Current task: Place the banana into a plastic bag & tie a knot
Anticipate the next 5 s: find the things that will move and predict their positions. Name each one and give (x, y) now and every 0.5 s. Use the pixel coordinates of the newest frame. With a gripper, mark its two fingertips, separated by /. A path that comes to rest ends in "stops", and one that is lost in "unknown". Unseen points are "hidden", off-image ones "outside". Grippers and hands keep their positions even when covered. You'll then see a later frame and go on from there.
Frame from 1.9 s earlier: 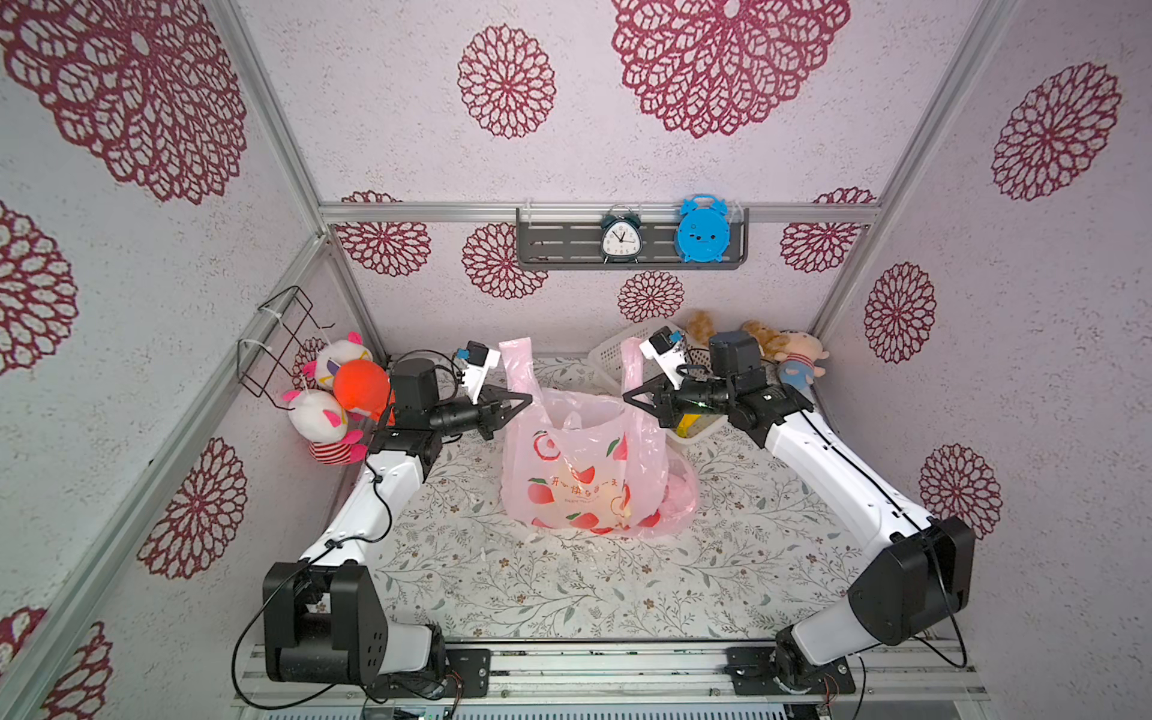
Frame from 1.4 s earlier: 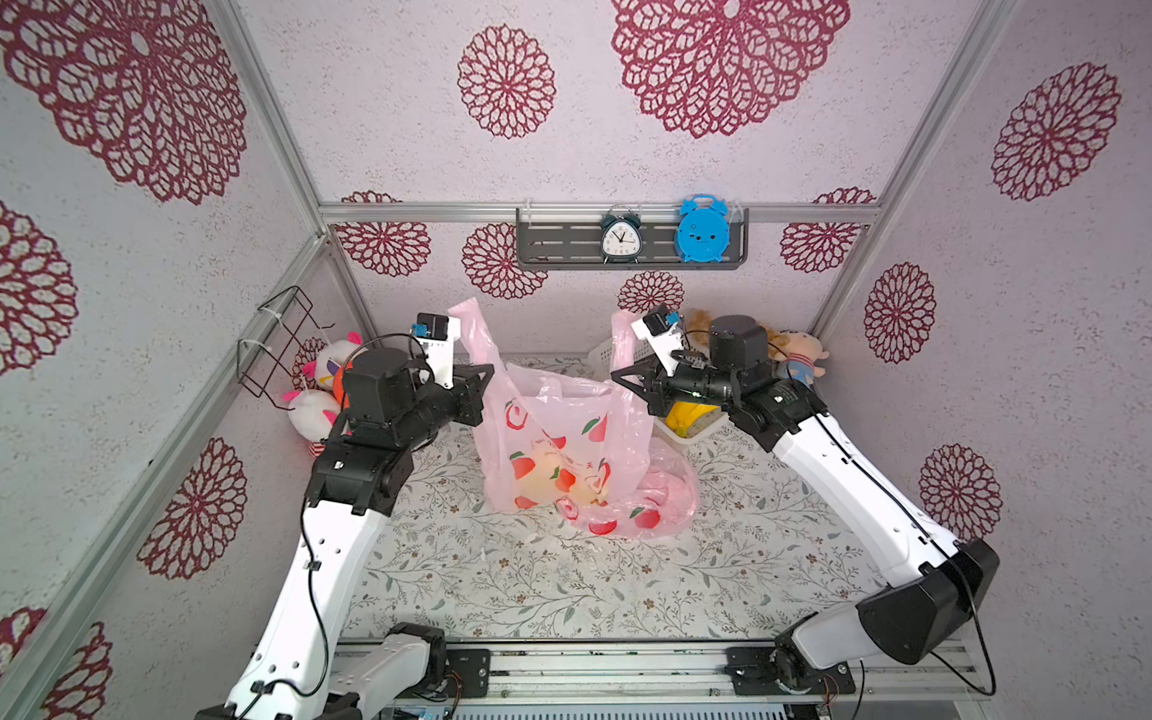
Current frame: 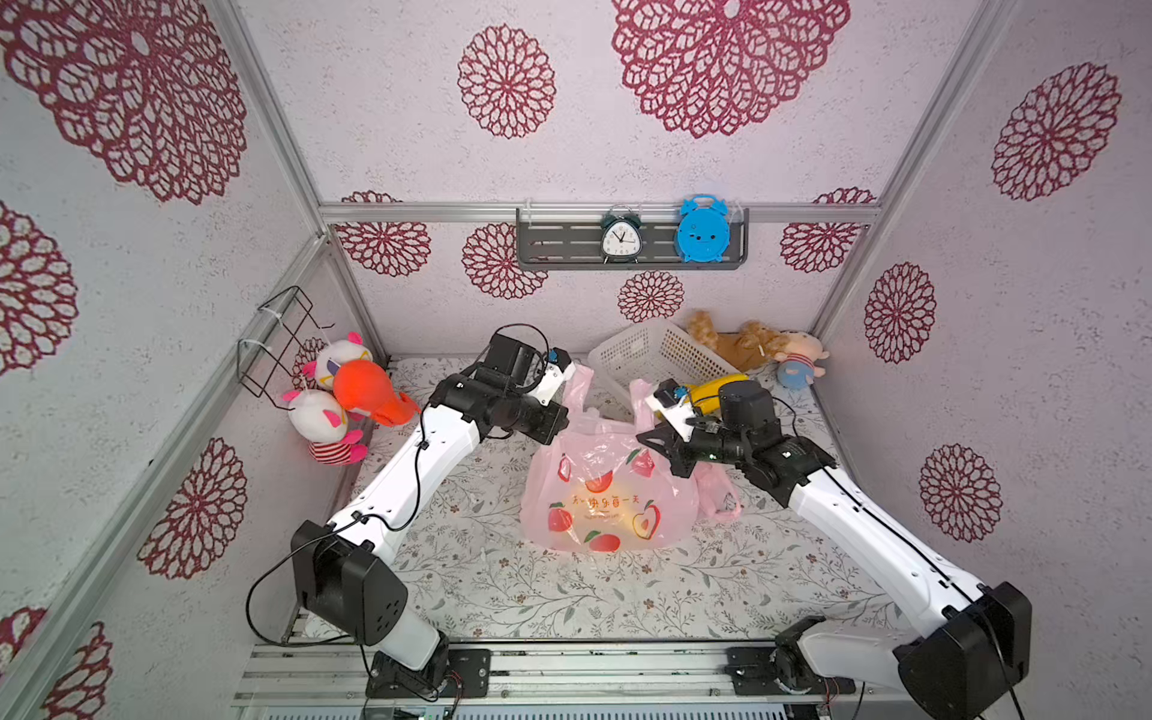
pink plastic bag with banana: (608, 486) (607, 498) (605, 509) (606, 509) (607, 506) stops
robot's left gripper: (566, 423)/(567, 424) (584, 453)/(585, 454) (586, 450)/(597, 464) (596, 449)/(599, 453) (596, 456)/(597, 457) (600, 455)/(600, 456) (601, 456)/(601, 457) (598, 452)/(600, 454) (596, 449)/(597, 451) stops
robot's right gripper: (638, 438)/(639, 437) (608, 464)/(608, 463) (606, 471)/(606, 470) (603, 469)/(604, 468) (625, 451)/(632, 430) (605, 403)/(611, 394) (588, 413)/(587, 405) (604, 418)/(604, 418) (611, 413)/(611, 412) (607, 458)/(607, 452) (639, 396)/(651, 384)

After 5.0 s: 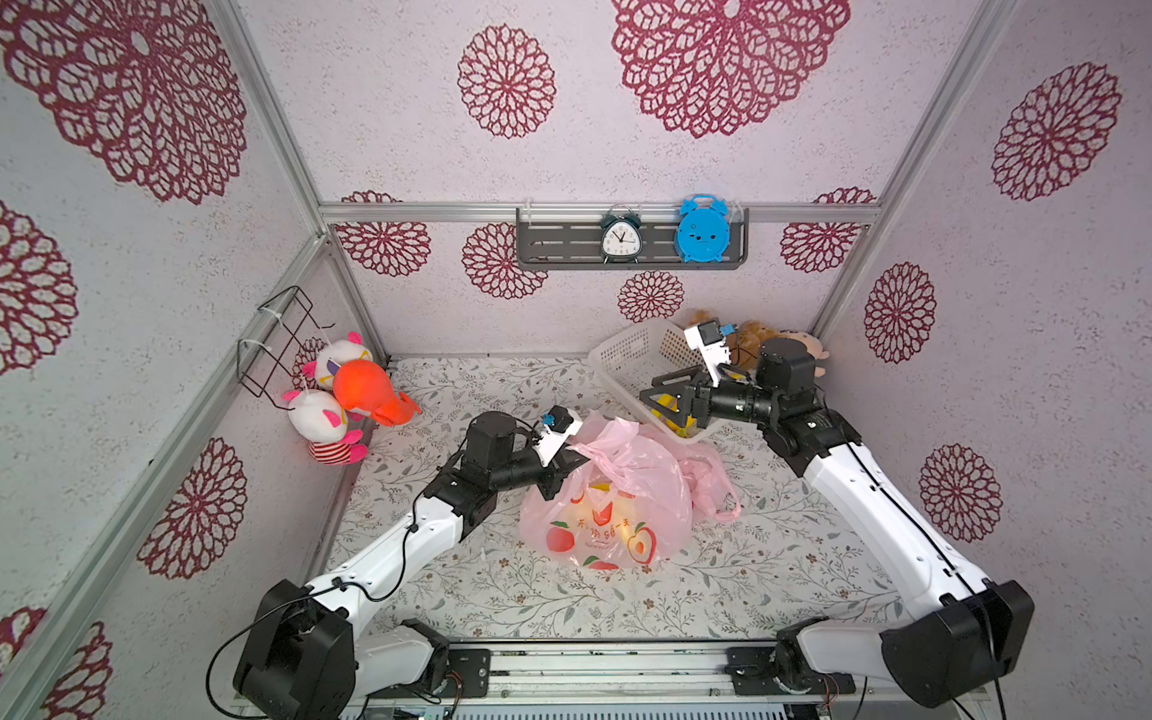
robot's left gripper: (589, 455)/(590, 456) (590, 452)/(591, 453) (588, 452)/(589, 453) (587, 453)/(588, 454) (586, 453)/(587, 454) (586, 454)/(586, 455) (585, 454)/(586, 456) (579, 455)/(580, 456) (577, 448)/(582, 454) (547, 474)/(572, 493) (564, 464)/(588, 482)
robot's right gripper: (639, 396)/(651, 384) (597, 429)/(606, 420) (599, 453)/(606, 436) (590, 464)/(601, 436) (586, 479)/(600, 447) (582, 485)/(597, 449) (580, 473)/(592, 449) (585, 465)/(588, 460) (592, 452)/(593, 451) (595, 464)/(595, 462) (590, 464)/(591, 463)

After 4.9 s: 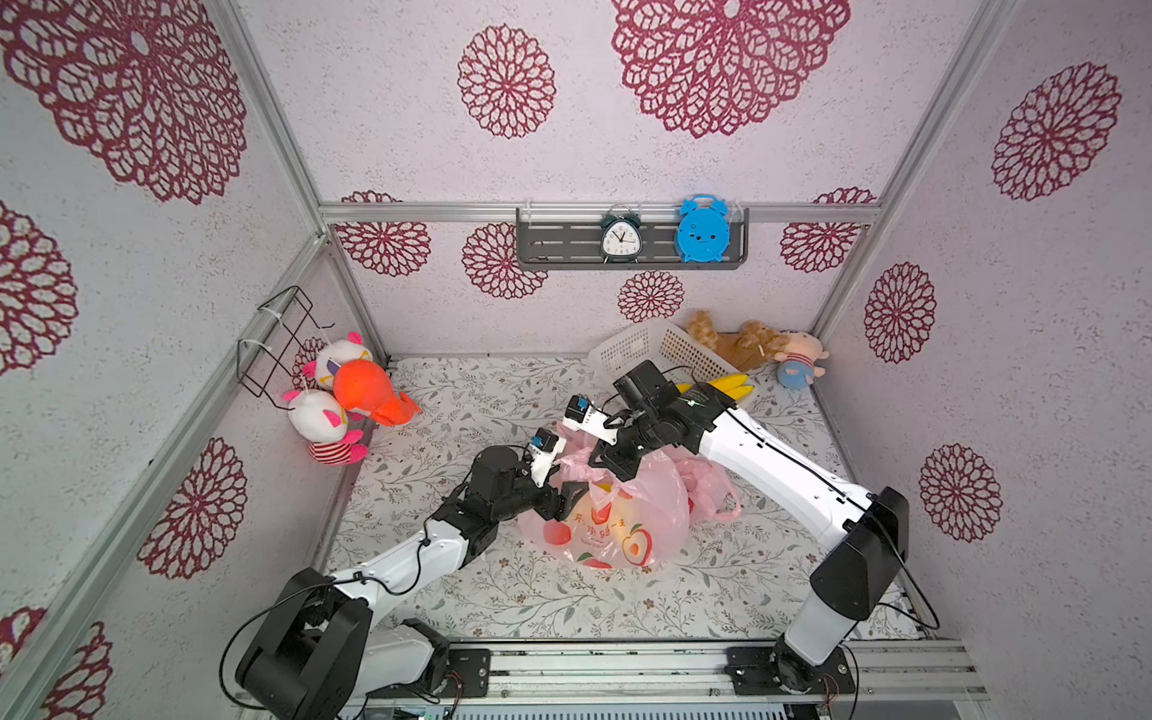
pink plastic bag with banana: (608, 502) (610, 497) (607, 499) (601, 492) (589, 481) (562, 475) (590, 497) (594, 490) (574, 479) stops
robot's left gripper: (563, 466)/(589, 487) (563, 459)/(564, 459) (558, 480)/(559, 480) (530, 476)/(546, 477) (532, 397)/(554, 398) (562, 405)/(574, 406) (573, 459)/(590, 461) (565, 473)/(595, 480) (529, 464)/(559, 471) (511, 430)/(534, 429) (547, 420)/(555, 412)
robot's right gripper: (591, 464)/(591, 463) (592, 458)/(593, 457) (588, 456)/(588, 455) (597, 446)/(597, 444) (587, 422)/(587, 421) (585, 415)/(586, 413) (586, 424)/(587, 423) (578, 408)/(579, 406) (576, 401)/(577, 399) (575, 400)/(576, 399) (570, 411)/(571, 410)

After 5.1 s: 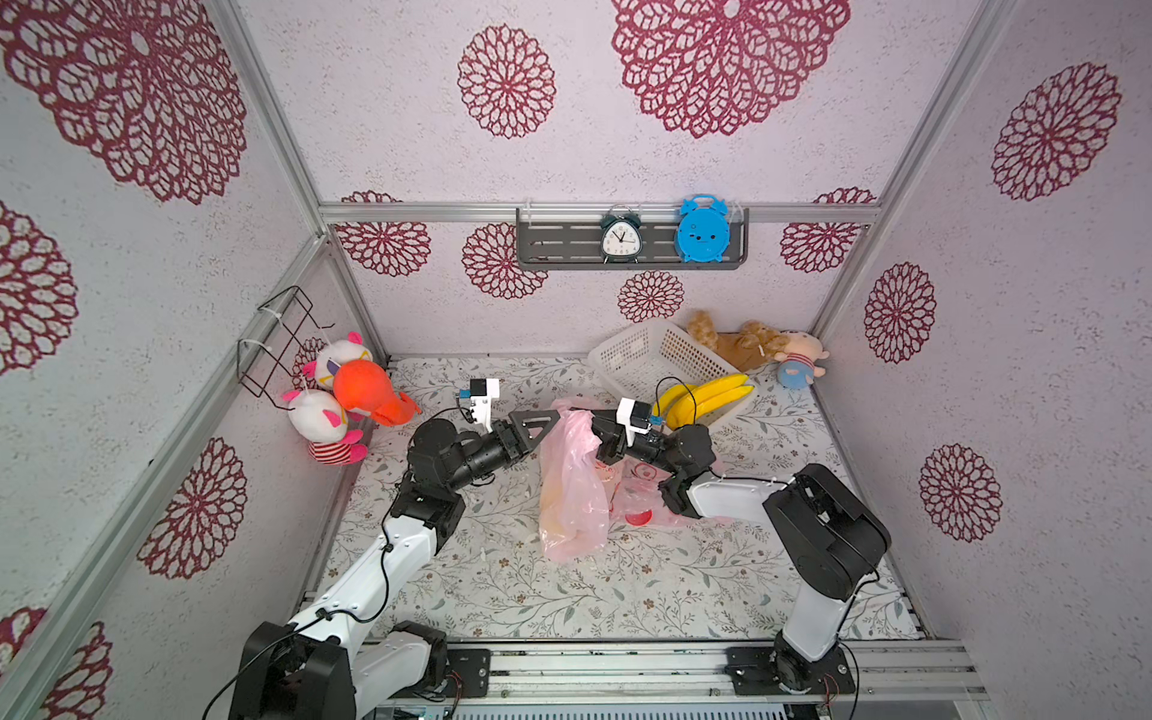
robot's right gripper: (570, 412)/(570, 411) (569, 414)/(569, 413) (567, 415)/(568, 414) (568, 416)/(568, 415) (567, 417)/(568, 415) (566, 417)/(567, 416) (566, 418)/(566, 417) (565, 419)/(566, 417) (565, 419)/(566, 418) (564, 434)/(570, 418) (589, 452)/(602, 430)

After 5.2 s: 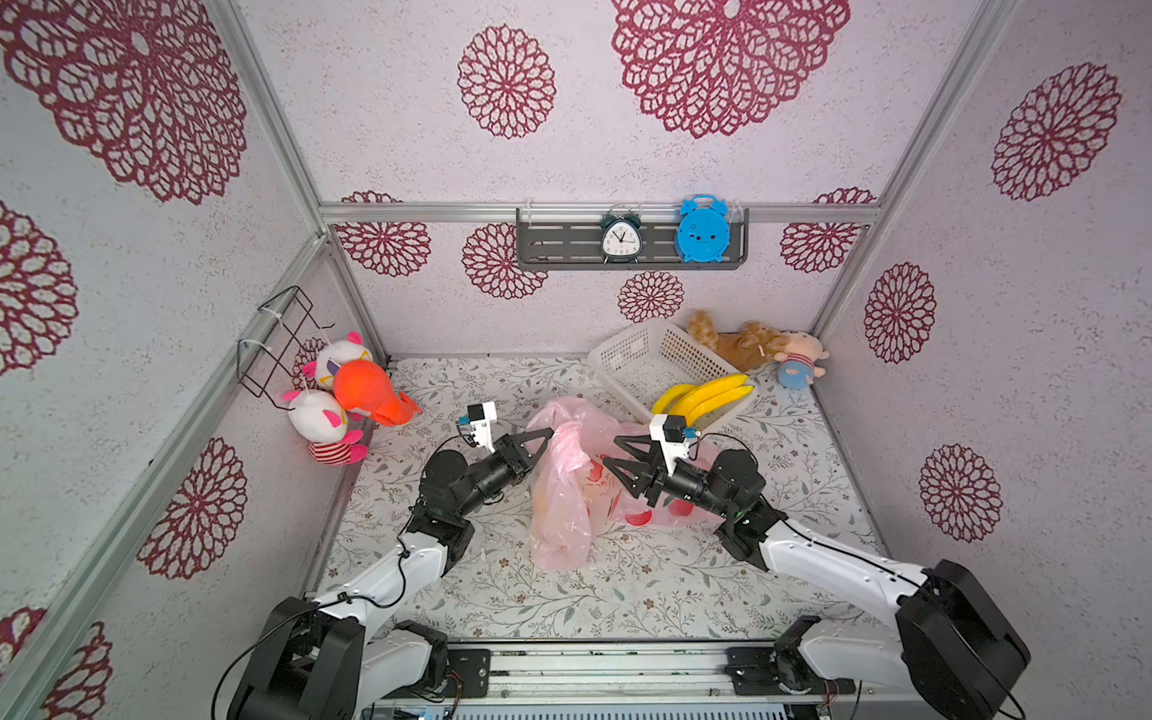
pink plastic bag with banana: (571, 481) (571, 482) (571, 484) (572, 484) (575, 487) (579, 489) (555, 449) (528, 405) (522, 395) (517, 397) (471, 376)
robot's left gripper: (551, 432)/(552, 432) (553, 436)/(554, 435) (554, 436)/(554, 435) (551, 438)/(552, 437) (541, 424)/(541, 424) (511, 422)/(512, 421) (475, 393)/(476, 393) (428, 291)/(429, 291) (435, 384)/(436, 383) (421, 359)/(422, 358) (391, 322)/(391, 322)
robot's right gripper: (604, 460)/(615, 440) (586, 458)/(592, 449) (569, 465)/(573, 460) (582, 466)/(583, 466) (611, 478)/(612, 477) (632, 477)/(633, 477) (627, 454)/(628, 454) (565, 351)/(566, 351) (570, 403)/(571, 403) (566, 375)/(567, 374) (532, 363)/(533, 363)

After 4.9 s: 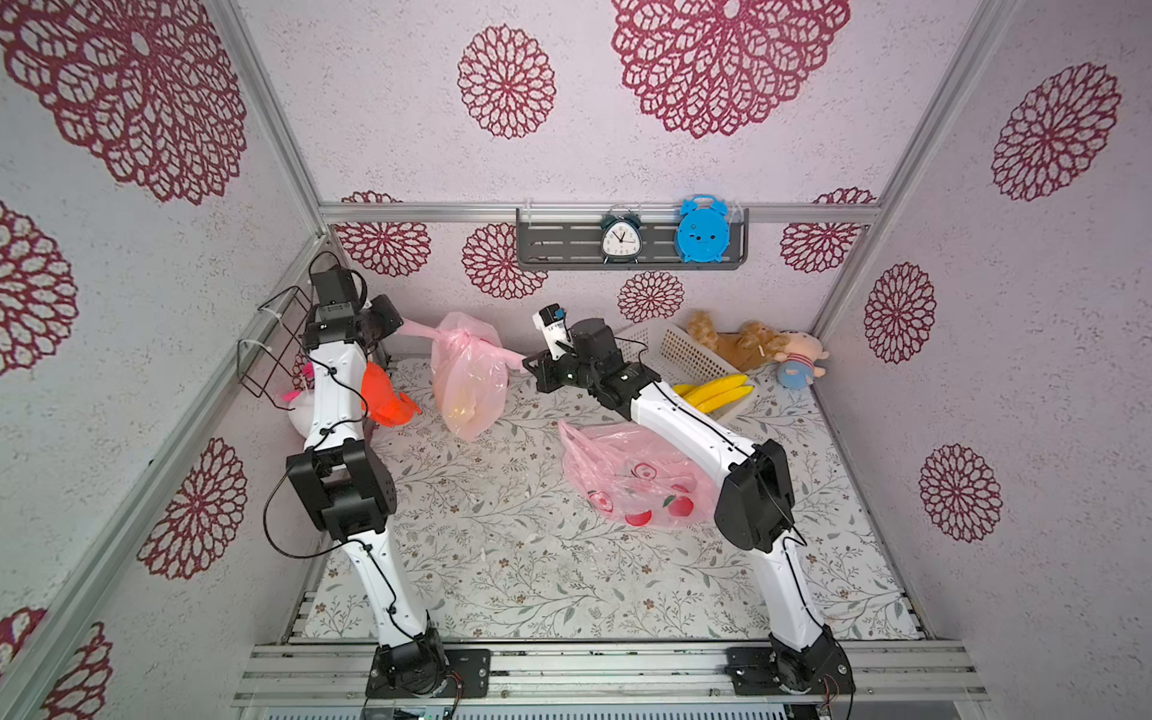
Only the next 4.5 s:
pink plastic bag with banana: (468, 374) (484, 382) (490, 398) (489, 409) stops
robot's left gripper: (385, 316)/(386, 315) (405, 347)/(406, 347) (400, 325)/(401, 324) (384, 358)/(414, 340) (411, 347)/(455, 328) (509, 453)/(551, 444) (552, 464)/(586, 454) (584, 441)/(588, 439) (578, 428)/(580, 428) (566, 431)/(567, 431)
robot's right gripper: (526, 360)/(527, 360) (544, 397)/(545, 397) (536, 383)/(537, 383) (545, 411)/(574, 403) (613, 419)/(656, 411) (694, 458)/(737, 459) (694, 479)/(740, 479) (697, 483)/(743, 484) (703, 451)/(746, 456) (716, 393)/(748, 404)

